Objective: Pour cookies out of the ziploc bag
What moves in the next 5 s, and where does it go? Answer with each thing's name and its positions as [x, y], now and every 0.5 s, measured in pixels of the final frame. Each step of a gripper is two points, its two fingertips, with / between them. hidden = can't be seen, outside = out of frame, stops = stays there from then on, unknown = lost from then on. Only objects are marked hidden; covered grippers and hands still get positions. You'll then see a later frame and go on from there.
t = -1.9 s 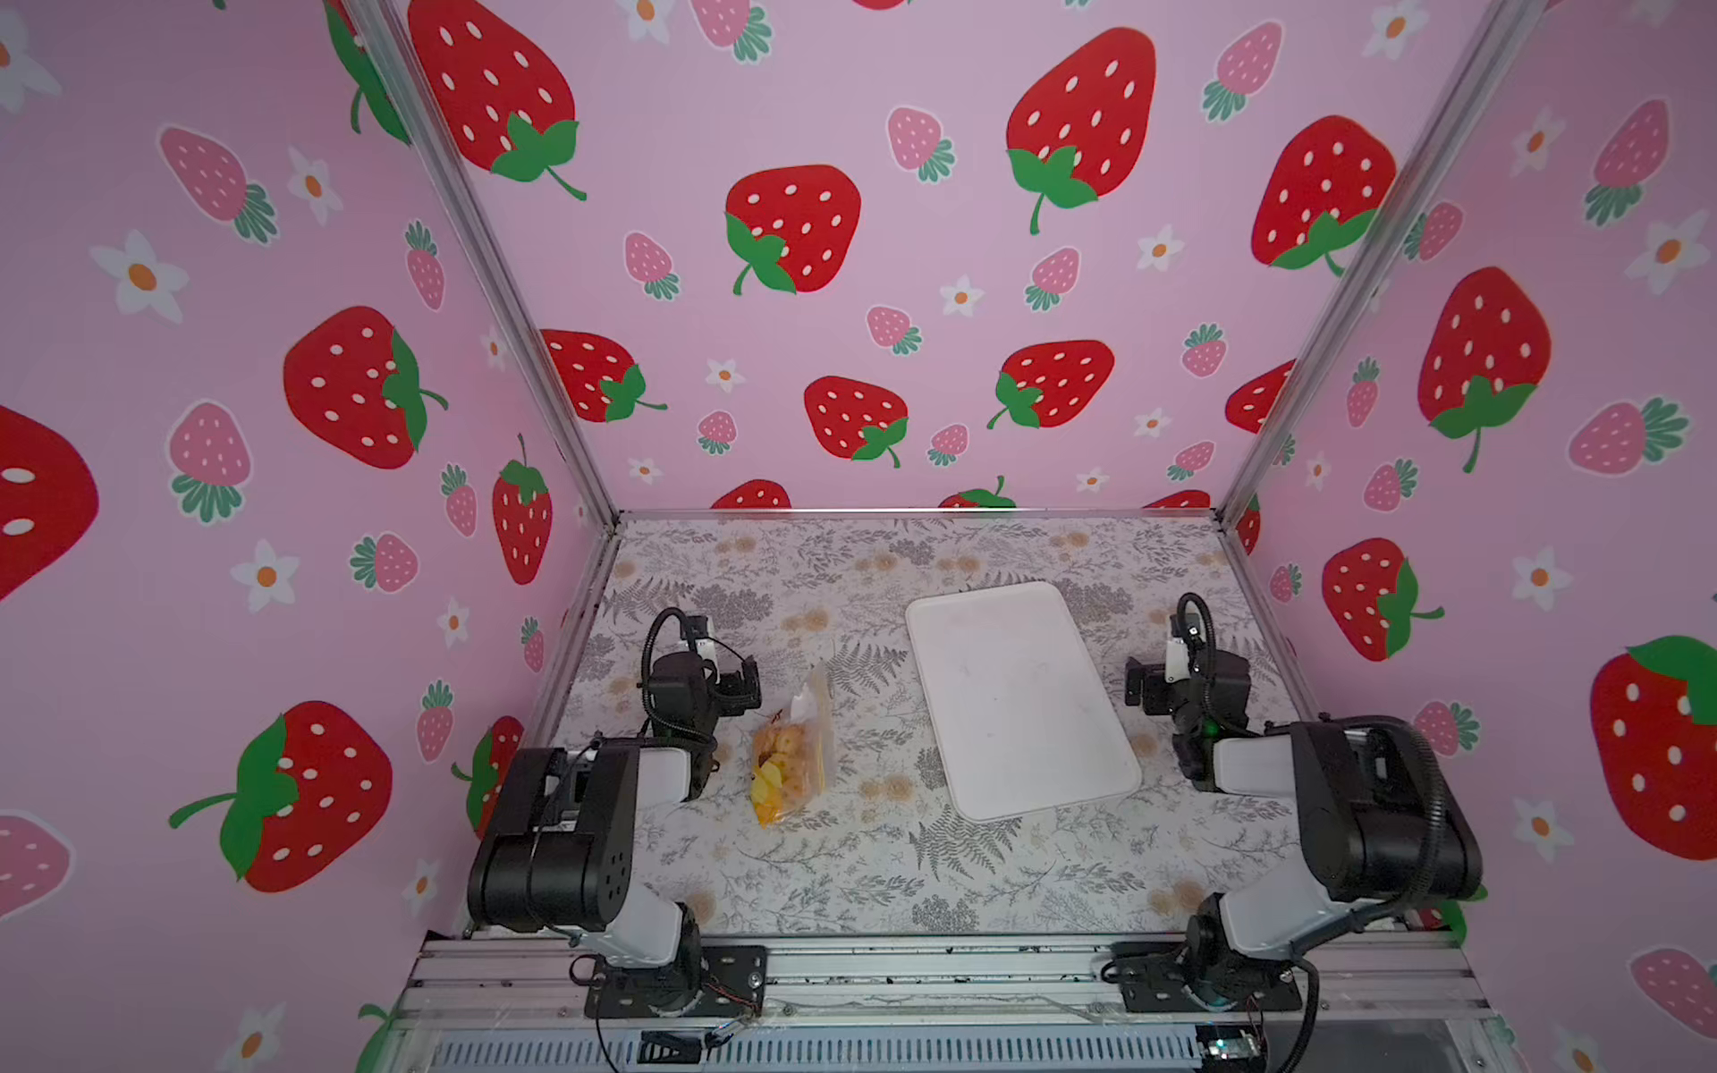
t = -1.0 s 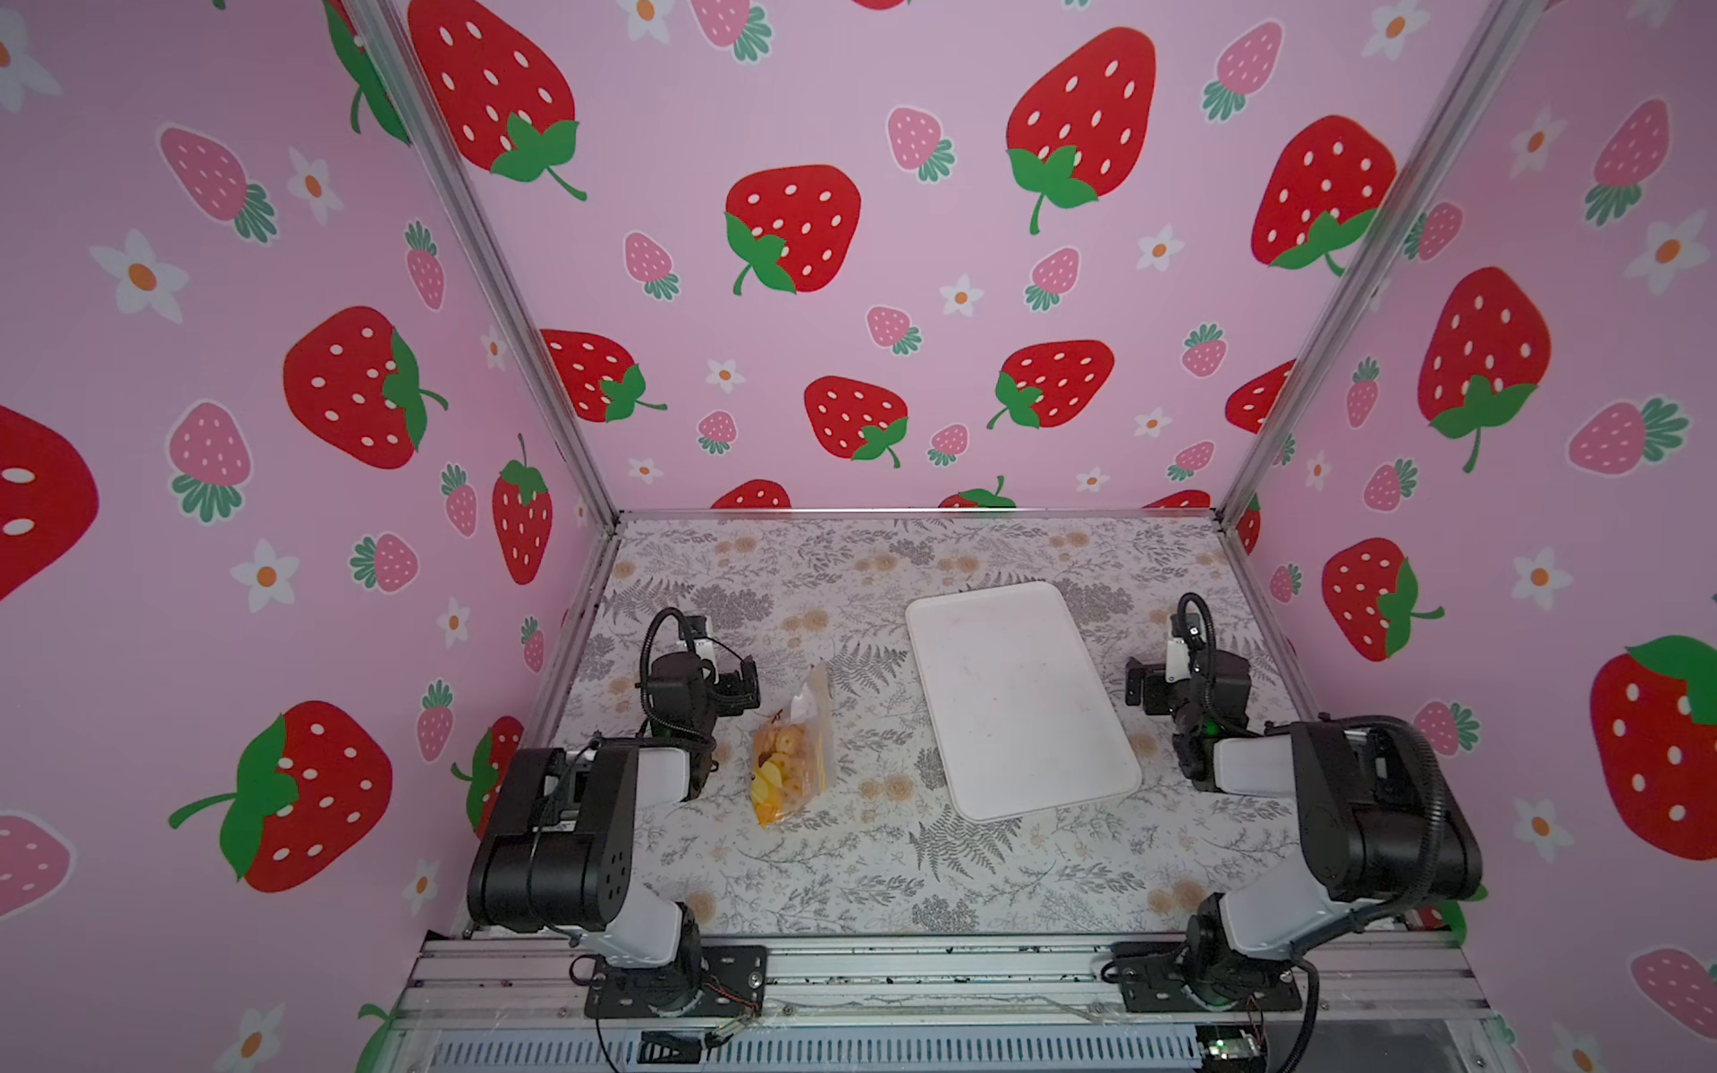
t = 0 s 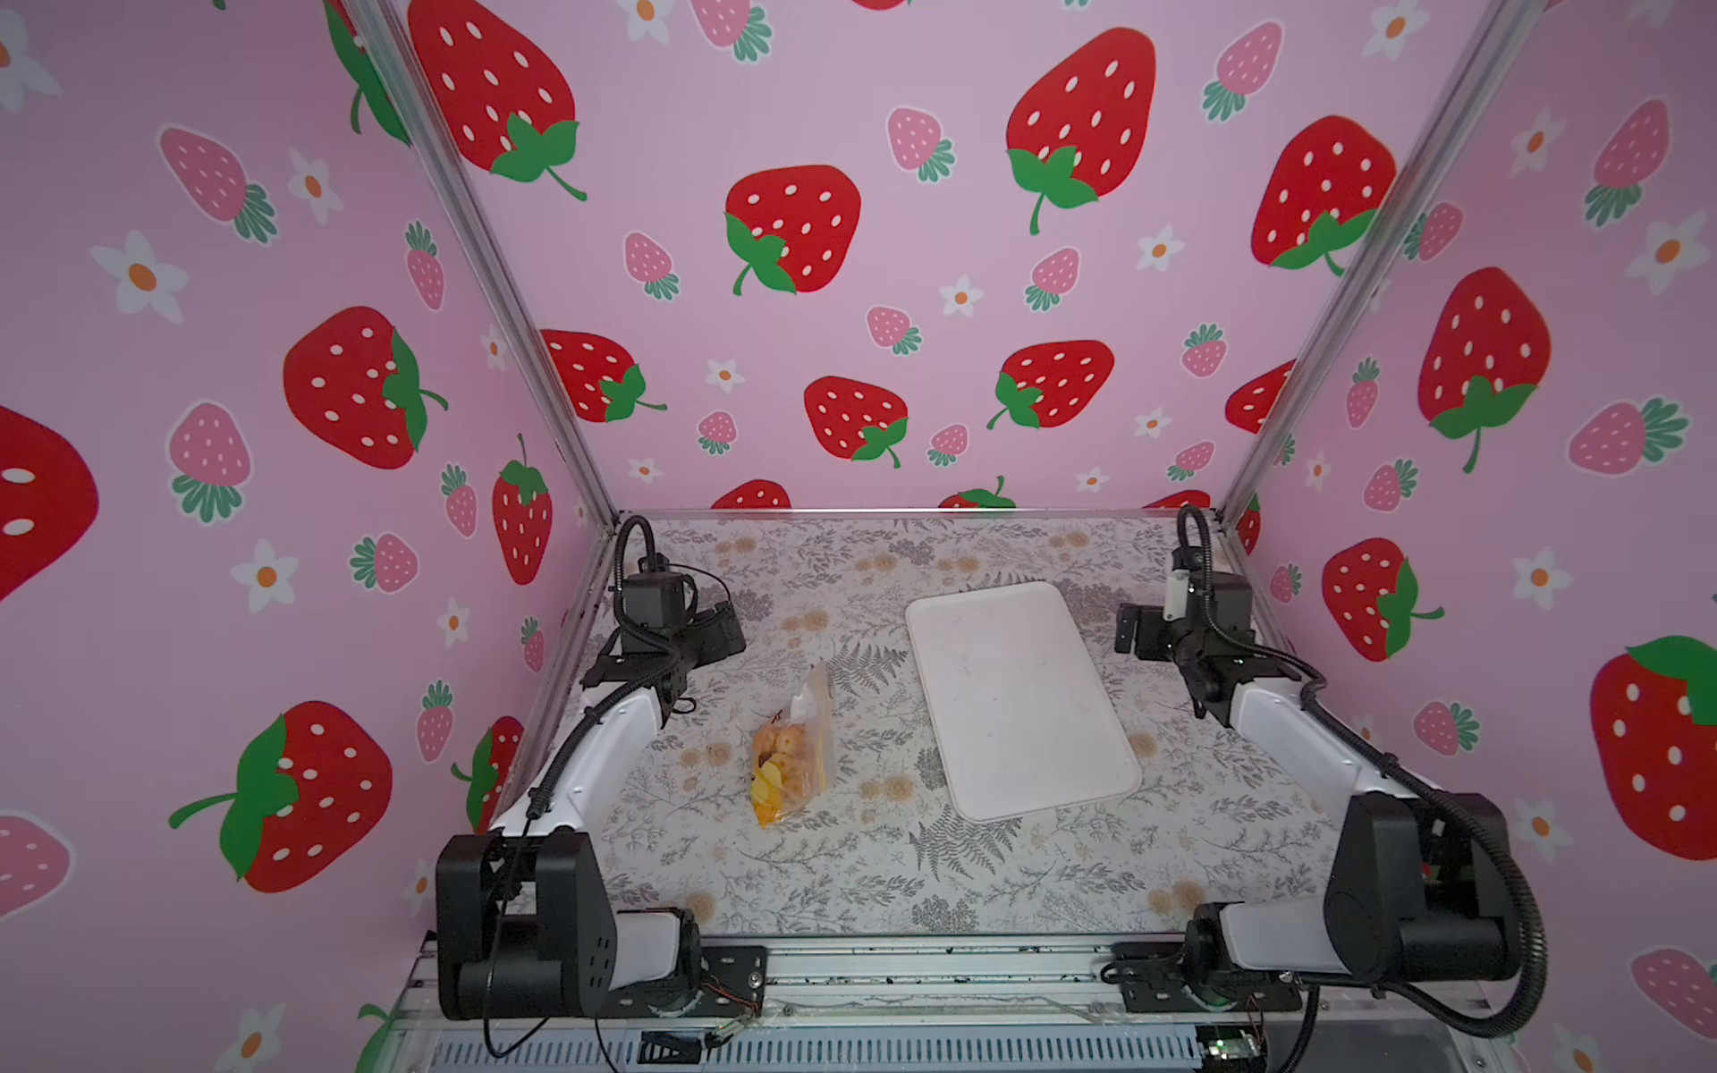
robot's left gripper: [668, 640]/[732, 619] [733, 705]/[797, 680] [769, 749]/[828, 731] [784, 748]/[834, 735] [791, 749]/[825, 740] [801, 744]/[815, 740] [799, 741]/[814, 737] stops
robot's right gripper: [1117, 614]/[1184, 618] [979, 665]/[1034, 657] [922, 723]/[966, 710] [908, 723]/[949, 711] [906, 723]/[944, 712] [902, 726]/[940, 715] stops

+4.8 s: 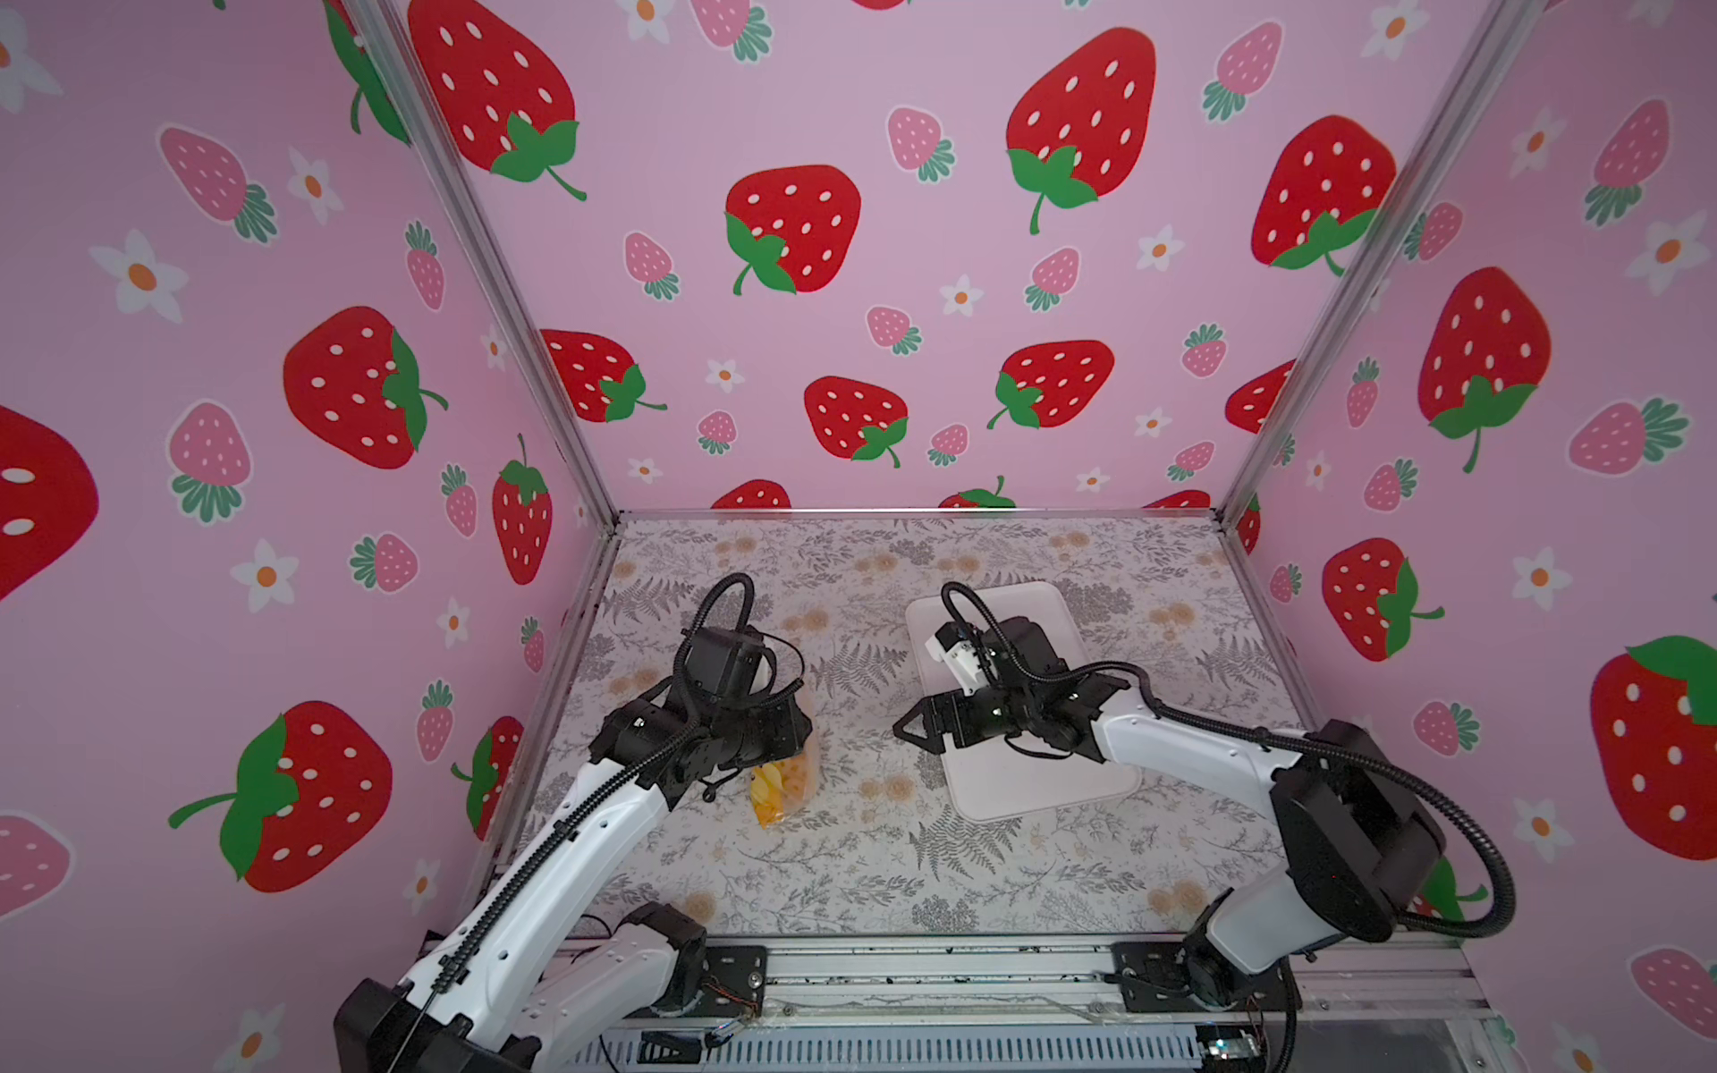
robot's right gripper: [894, 732]/[932, 721] [894, 732]/[932, 721] [893, 733]/[932, 722] [893, 733]/[932, 722] [893, 733]/[932, 722] [892, 735]/[930, 724] [889, 738]/[927, 727] [865, 736]/[901, 723] [830, 737]/[856, 729] [821, 728]/[841, 722] [811, 733]/[830, 728]

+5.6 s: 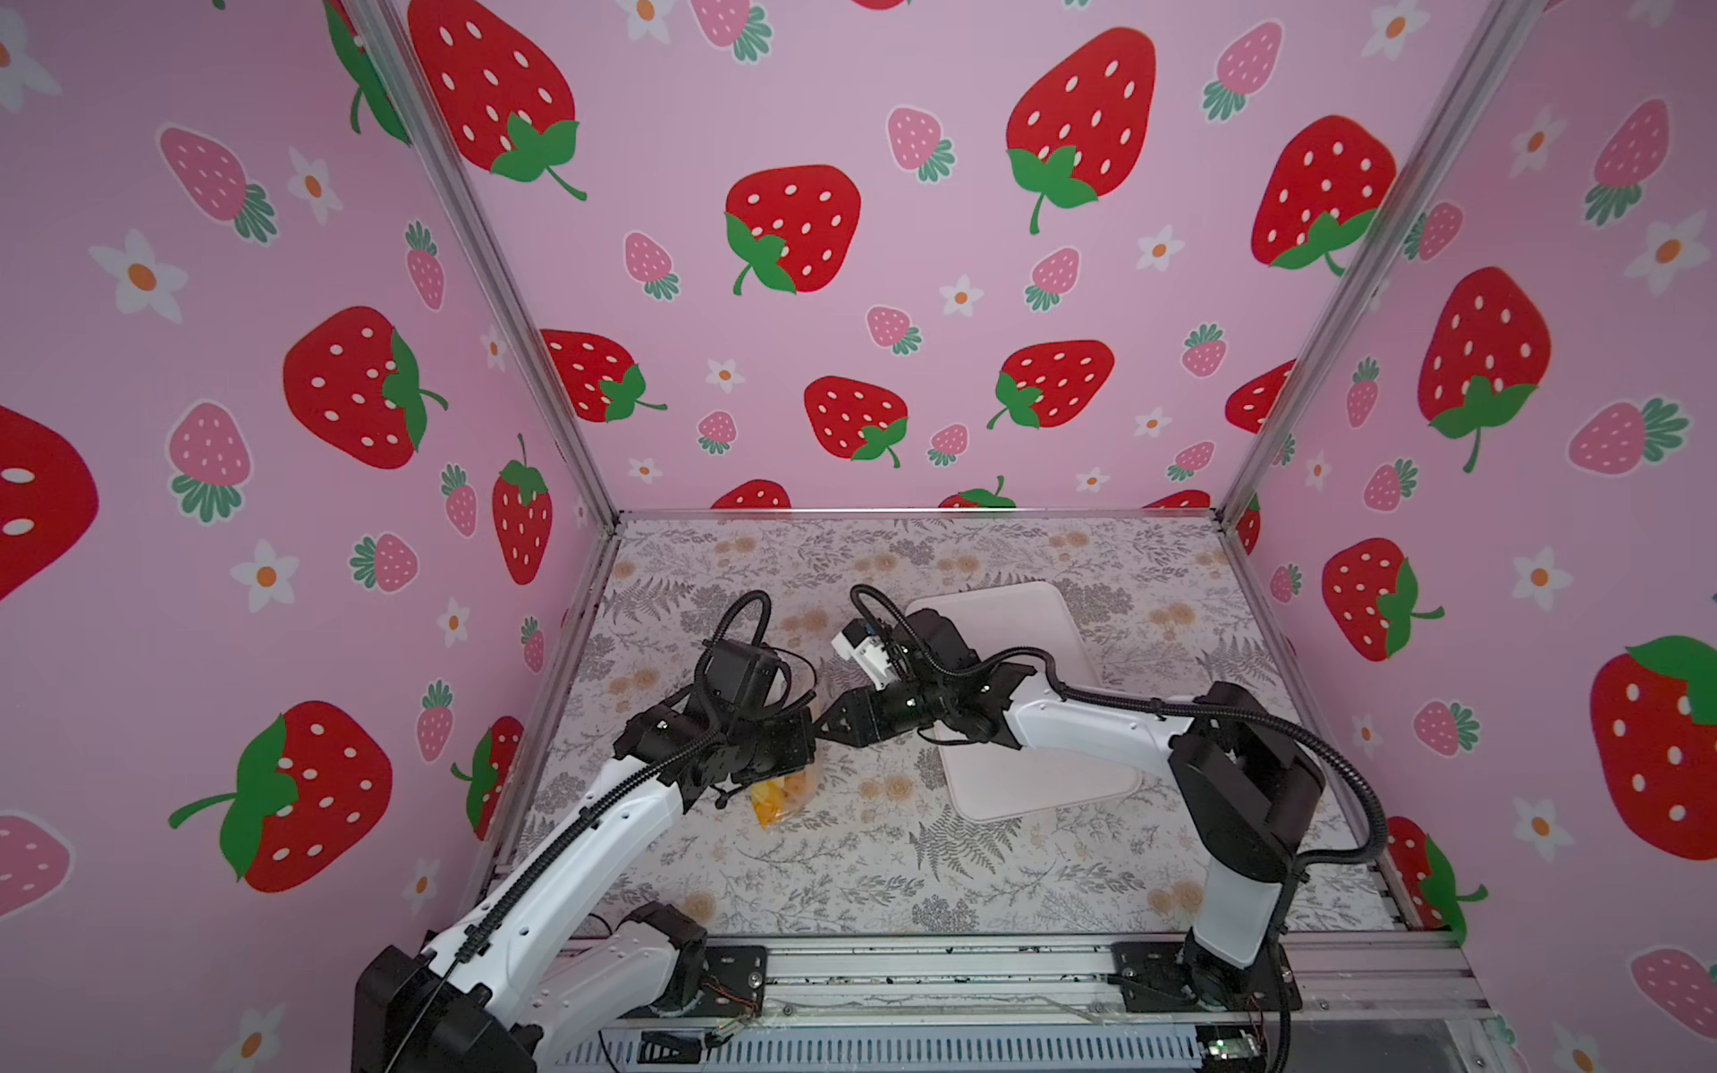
robot's left gripper: [813, 747]/[815, 746] [812, 750]/[814, 749] [810, 748]/[813, 747] [808, 750]/[810, 750] [793, 755]/[795, 755] [795, 743]/[797, 743] [797, 728]/[798, 727] [803, 727]/[805, 726] [808, 717]/[809, 716] stops
robot's right gripper: [810, 733]/[828, 728] [816, 737]/[830, 733] [807, 733]/[816, 731] [810, 732]/[812, 732] [819, 736]/[821, 736] [842, 738]/[844, 738] [861, 723]/[862, 722] [882, 717]/[884, 716] [884, 719]/[916, 704] [847, 725]/[878, 698] [825, 735]/[845, 717]

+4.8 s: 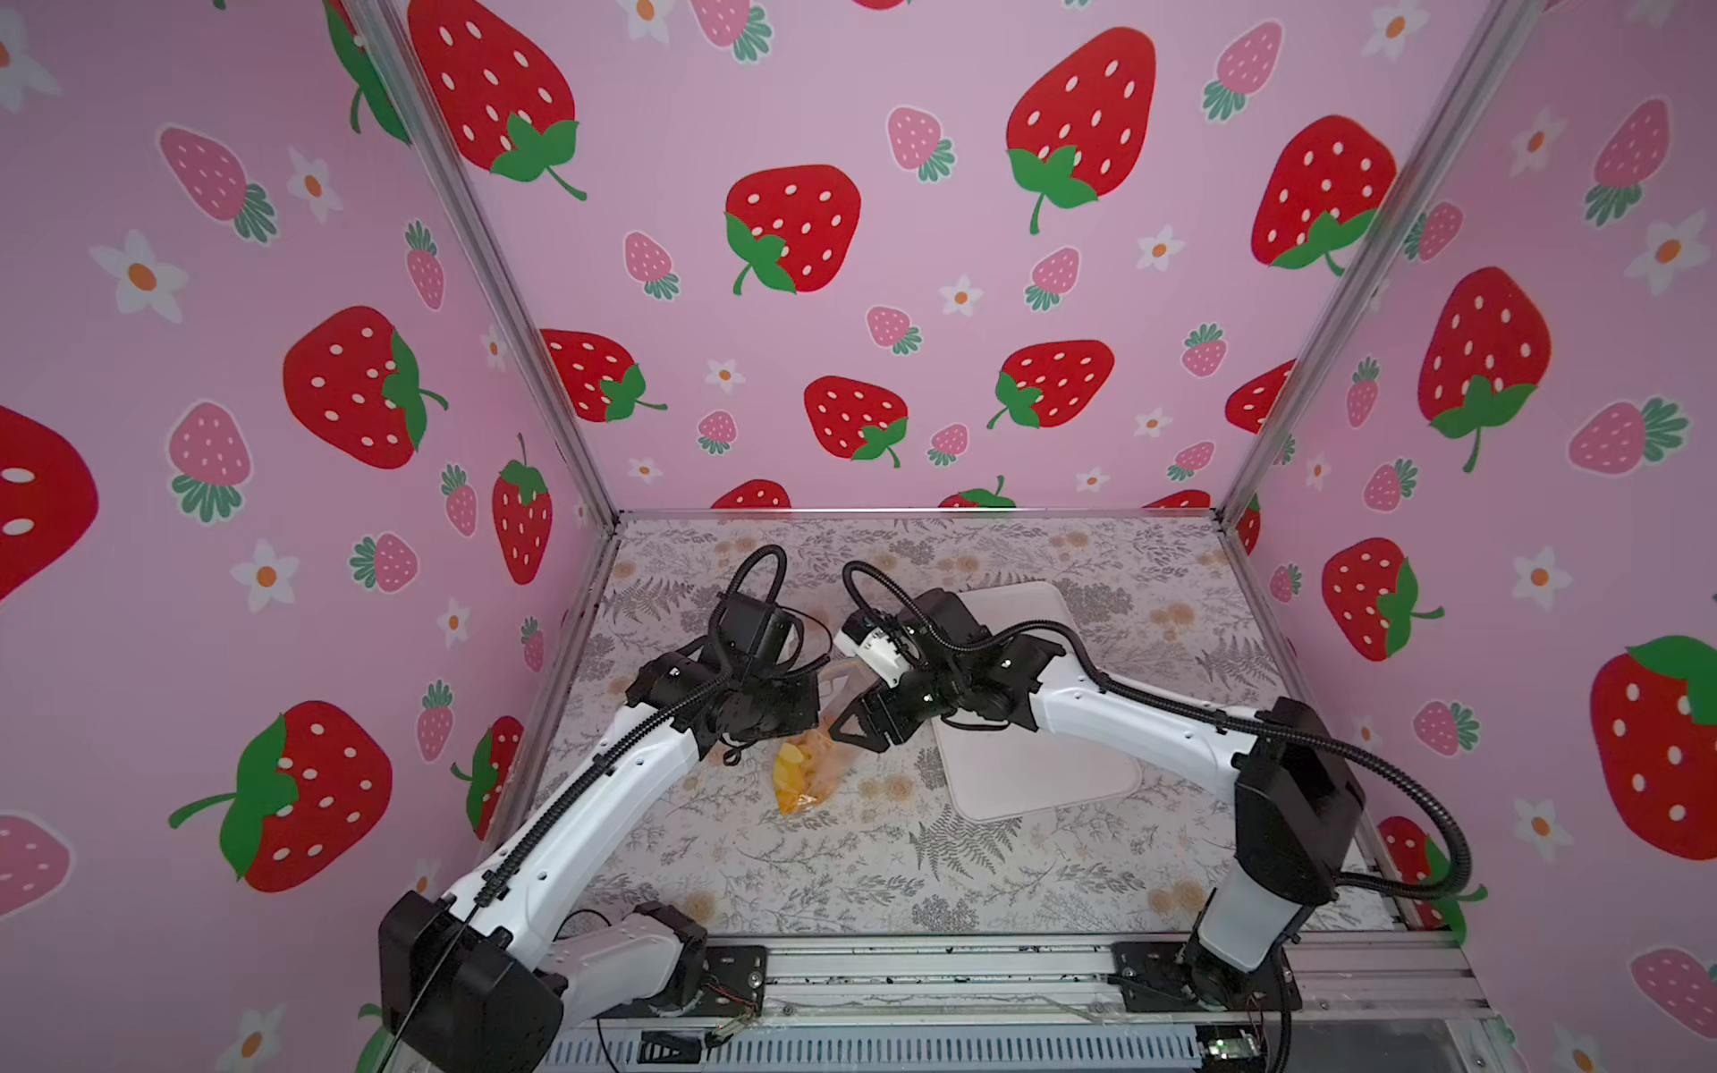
clear ziploc bag of cookies: [813, 738] [813, 738] [813, 740] [813, 740] [820, 734] [824, 732] [826, 727] [829, 727] [832, 725] [833, 706] [835, 673]
robot's left gripper: [808, 711]/[810, 711] [805, 703]/[807, 703] [801, 697]/[815, 694] [746, 756]/[803, 736] [747, 800]/[800, 775] [770, 792]/[814, 770] [779, 801]/[819, 781] [798, 796]/[816, 787] [806, 779]/[808, 778] [779, 778]/[818, 761] [774, 775]/[822, 757]
robot's right gripper: [830, 736]/[856, 712] [823, 737]/[838, 724] [827, 731]/[832, 727] [835, 719]/[836, 718] [849, 691]/[850, 691] [854, 685]/[855, 684] [855, 676]/[856, 676] [853, 674]/[855, 674] [854, 674]/[856, 674] [849, 672]/[850, 672] [823, 632]/[824, 633]

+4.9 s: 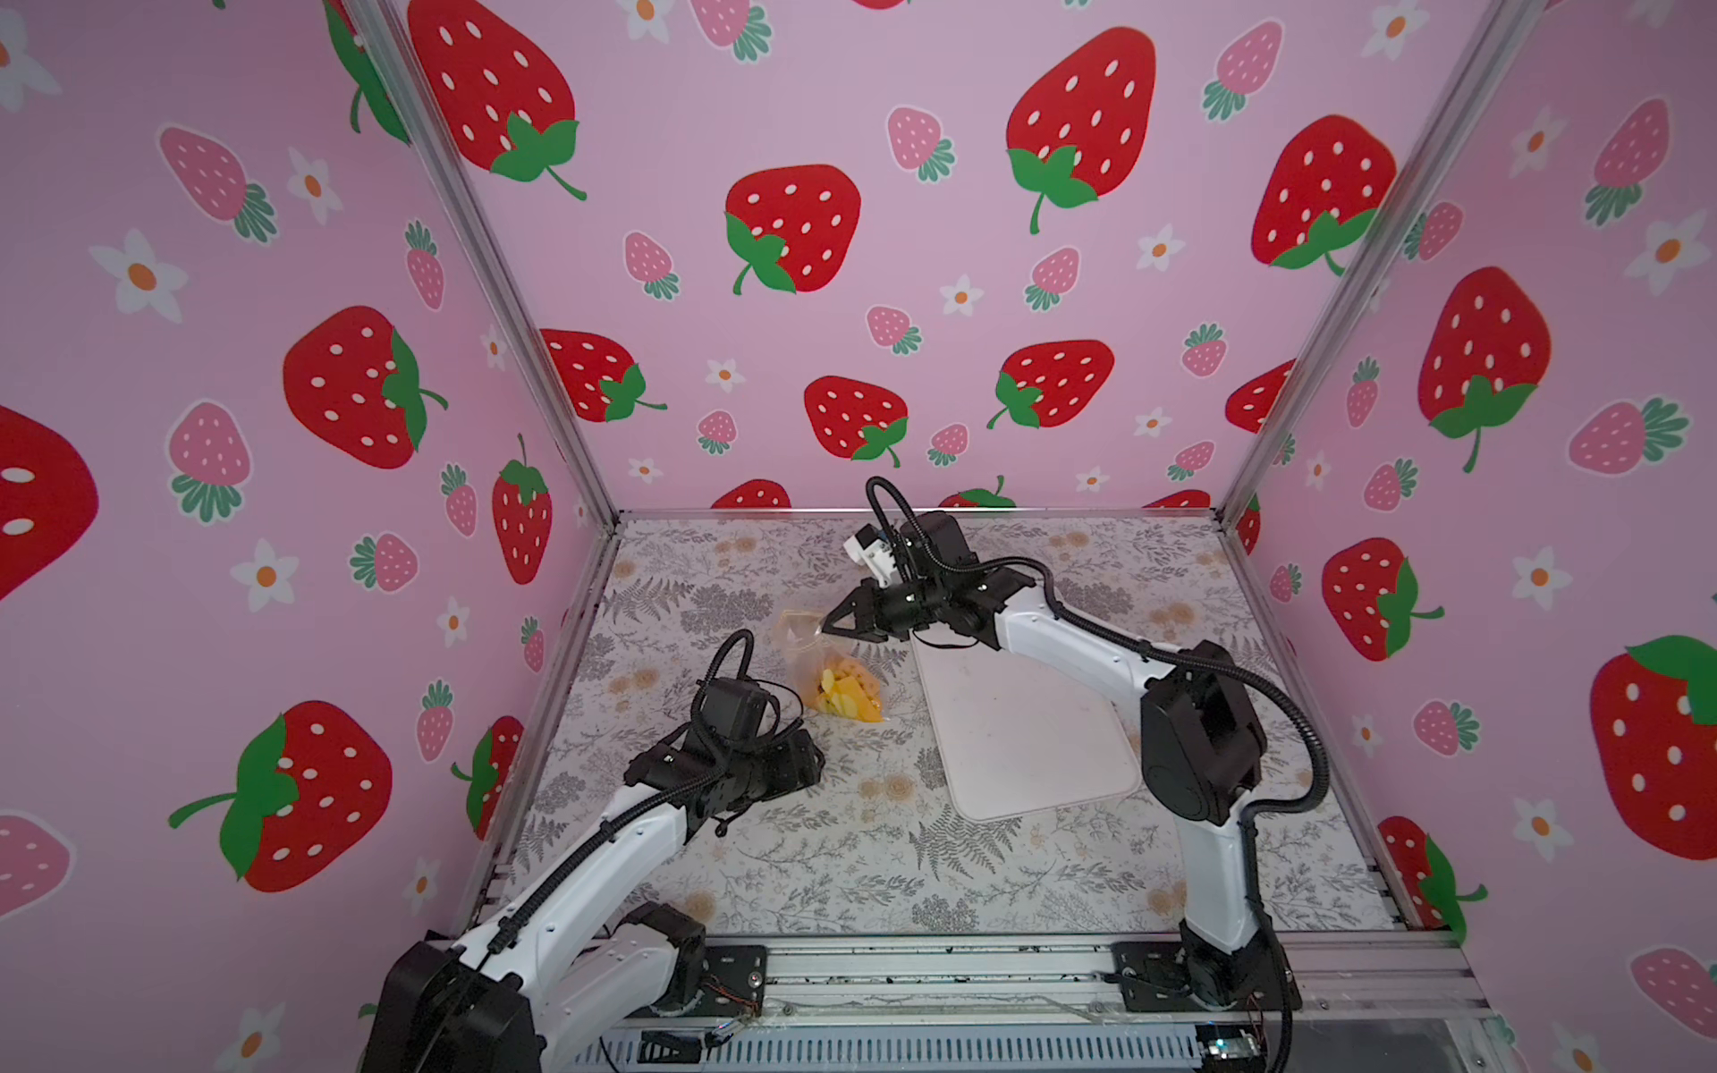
clear ziploc bag of cookies: [834, 671] [840, 692] [850, 730] [866, 730] [876, 729] [889, 727] stops
robot's left gripper: [773, 778]/[821, 759] [759, 749]/[810, 732] [759, 751]/[811, 734] [755, 730]/[809, 713] [770, 715]/[823, 696] [799, 738]/[856, 731] [824, 738]/[880, 751] [840, 728]/[891, 745] [868, 741]/[884, 747] [865, 734]/[867, 735] [850, 724]/[886, 739]
robot's right gripper: [821, 626]/[822, 627] [840, 647]/[841, 648] [851, 666]/[853, 666] [855, 645]/[856, 645] [899, 705]/[900, 705] [896, 677]/[898, 678] stops

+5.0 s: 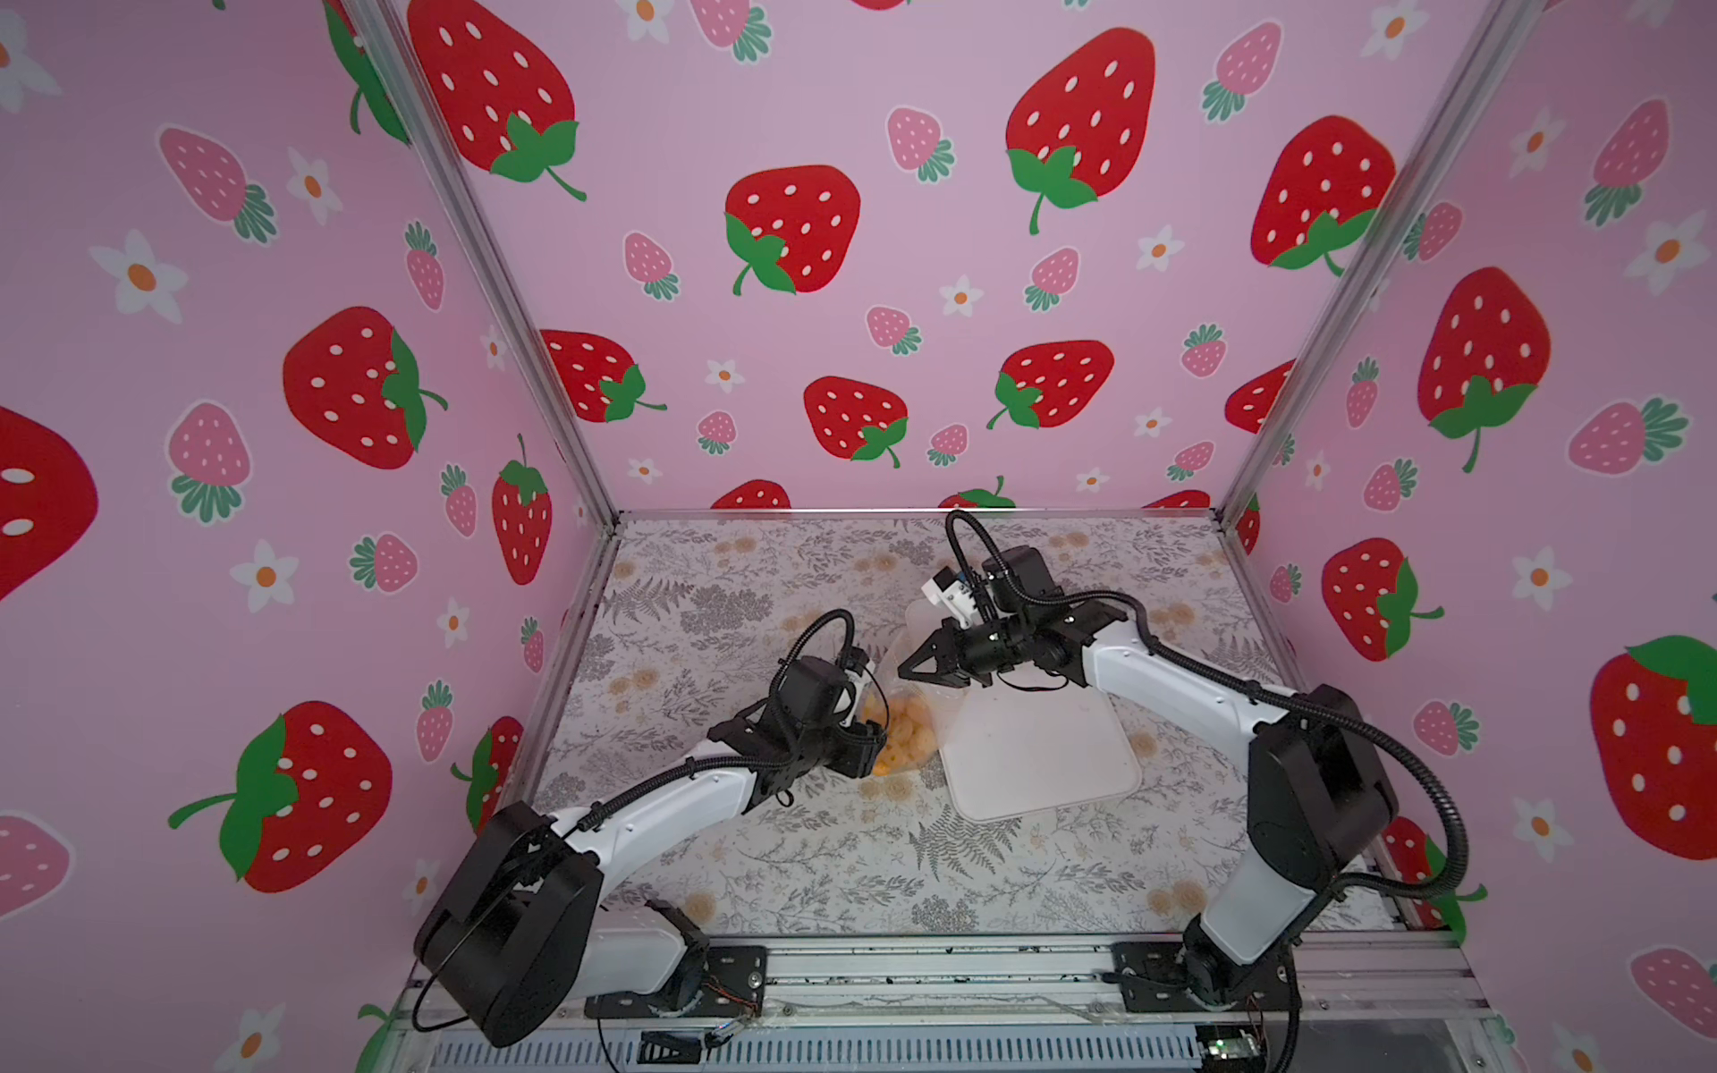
robot's left gripper: [849, 725]/[885, 739] [865, 728]/[893, 740] [883, 730]/[885, 731] [871, 725]/[872, 726] [869, 702]/[871, 702] [892, 712]/[893, 713] [895, 710]/[900, 713] [833, 671]/[896, 691] [824, 732]/[880, 723] [858, 721]/[877, 718] [881, 703]/[883, 702]
robot's right gripper: [901, 671]/[902, 672] [900, 673]/[901, 673] [905, 674]/[906, 674] [910, 670]/[912, 671] [922, 692]/[923, 693] [946, 691]/[947, 692] [952, 676]/[980, 690] [964, 677]/[1007, 689] [968, 684]/[1013, 694] [969, 689]/[1015, 699] [972, 700]/[1018, 710]

